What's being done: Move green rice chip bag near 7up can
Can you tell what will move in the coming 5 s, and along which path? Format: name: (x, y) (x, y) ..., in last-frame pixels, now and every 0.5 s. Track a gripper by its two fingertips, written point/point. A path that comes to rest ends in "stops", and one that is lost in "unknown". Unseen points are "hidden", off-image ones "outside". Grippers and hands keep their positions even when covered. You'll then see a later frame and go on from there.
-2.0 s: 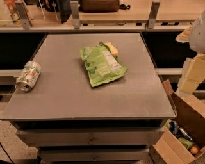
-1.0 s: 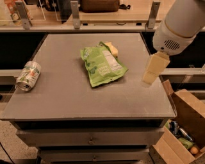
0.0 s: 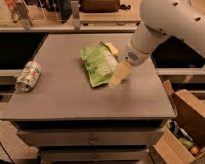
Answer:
green rice chip bag: (102, 65) (102, 65) (102, 65) (102, 65) (102, 65) (101, 64) (99, 63) (97, 63) stops
robot gripper with yellow fingers: (111, 87)/(129, 46) (110, 86)/(127, 48) (109, 84)/(126, 48) (109, 84)/(125, 52) (110, 85)/(124, 58) (114, 83)/(121, 62) (116, 79)/(118, 66) (117, 76)/(118, 70) stops

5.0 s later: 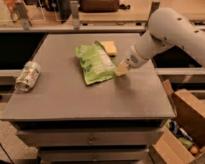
green rice chip bag: (96, 63) (93, 65) (85, 77) (79, 86) (76, 82) (70, 82) (64, 81) (58, 83) (54, 85) (53, 87) (54, 89)
robot gripper with yellow fingers: (117, 75)/(118, 71) (115, 74)/(116, 71) (105, 68)/(106, 65) (96, 61)/(97, 59) (91, 56)/(92, 54) (84, 56)/(86, 54) (78, 56)/(79, 54) (73, 58)/(74, 56) (70, 60)/(72, 57) (68, 63)/(71, 57) (66, 70)/(74, 50)

